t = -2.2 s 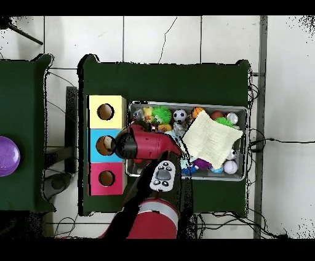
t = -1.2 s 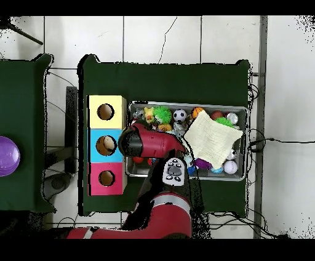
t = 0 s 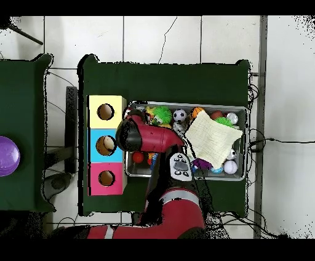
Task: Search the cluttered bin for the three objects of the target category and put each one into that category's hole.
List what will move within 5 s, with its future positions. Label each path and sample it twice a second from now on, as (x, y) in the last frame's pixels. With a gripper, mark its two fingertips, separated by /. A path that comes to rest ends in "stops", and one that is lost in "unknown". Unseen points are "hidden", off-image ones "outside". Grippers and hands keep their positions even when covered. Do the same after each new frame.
gripper: (136, 105)/(145, 108) (136, 105)/(145, 107) (137, 116)/(145, 119) (137, 119)/(146, 122) (138, 111)/(147, 114) (138, 110)/(146, 114) (137, 109)/(146, 112) (139, 103)/(148, 106) (144, 105)/(153, 108) (146, 108)/(155, 111) (138, 111)/(146, 115)

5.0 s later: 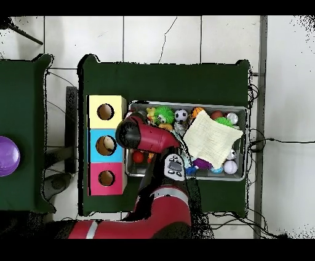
grey crumpled paper ball: (141, 116) (141, 117) (140, 119) (140, 121) (139, 122) (134, 117) (132, 106) (130, 103) (123, 116) (110, 137) (105, 142)
gripper: (137, 111)/(146, 115) (137, 110)/(145, 114) (137, 115)/(143, 117) (139, 121)/(140, 122) (139, 122)/(140, 122) (131, 113)/(132, 113) (132, 104)/(133, 104) (131, 103)/(132, 104) (121, 118)/(122, 118) (109, 135)/(109, 135) (105, 140)/(105, 140)

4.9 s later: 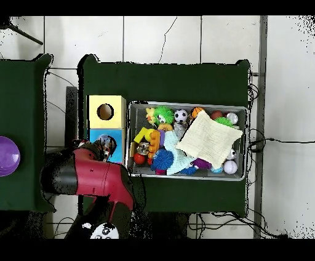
gripper: (104, 140)/(104, 140) (105, 137)/(105, 137) (106, 134)/(106, 134) (104, 138)/(104, 138) (104, 138)/(114, 142) (112, 143)/(122, 147) (125, 140)/(134, 146) (146, 132)/(156, 138) (160, 130)/(169, 136) (166, 132)/(175, 136) (175, 131)/(184, 136)

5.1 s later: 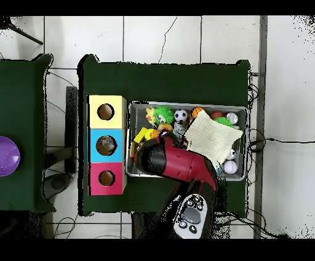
cream cloth: (210, 139) (210, 139) (210, 139) (210, 138) (210, 137) (207, 135) (195, 134) (185, 132) (177, 128) (163, 127) (158, 126)
gripper: (178, 131)/(187, 136) (191, 136)/(200, 141) (192, 133)/(201, 138) (191, 132)/(199, 136) (194, 134)/(194, 134) (186, 131)/(186, 131) (170, 133)/(170, 133) (164, 125)/(164, 125) (151, 122)/(151, 122) (135, 121)/(135, 121) (130, 121)/(130, 121)

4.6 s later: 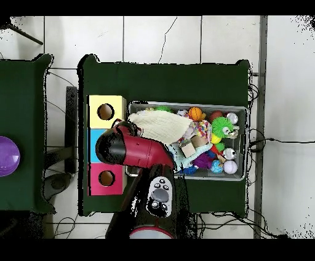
gripper: (133, 121)/(133, 121) (131, 122)/(131, 122) (143, 126)/(143, 126) (151, 129)/(155, 130) (151, 126)/(160, 130) (152, 121)/(161, 126) (156, 121)/(166, 127) (165, 128)/(174, 133) (179, 137)/(188, 141) (190, 138)/(199, 143) (199, 144)/(208, 149)

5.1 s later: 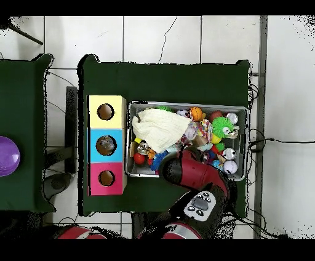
purple spiky ball: hidden hidden hidden hidden hidden hidden (194, 149) (191, 148) (190, 147) (198, 159) hidden
polka-dot cloth: (197, 131) (197, 131) (197, 131) (197, 131) (197, 130) (195, 129) (194, 130) (192, 130) (190, 130) stops
gripper: (200, 146)/(209, 150) (200, 151)/(208, 155) (205, 151)/(214, 155) (205, 147)/(213, 152) (204, 145)/(204, 145) (194, 142)/(194, 142) (183, 139)/(183, 139) (181, 138)/(181, 138) (178, 139)/(178, 139) (175, 146)/(175, 146) (179, 136)/(179, 136)

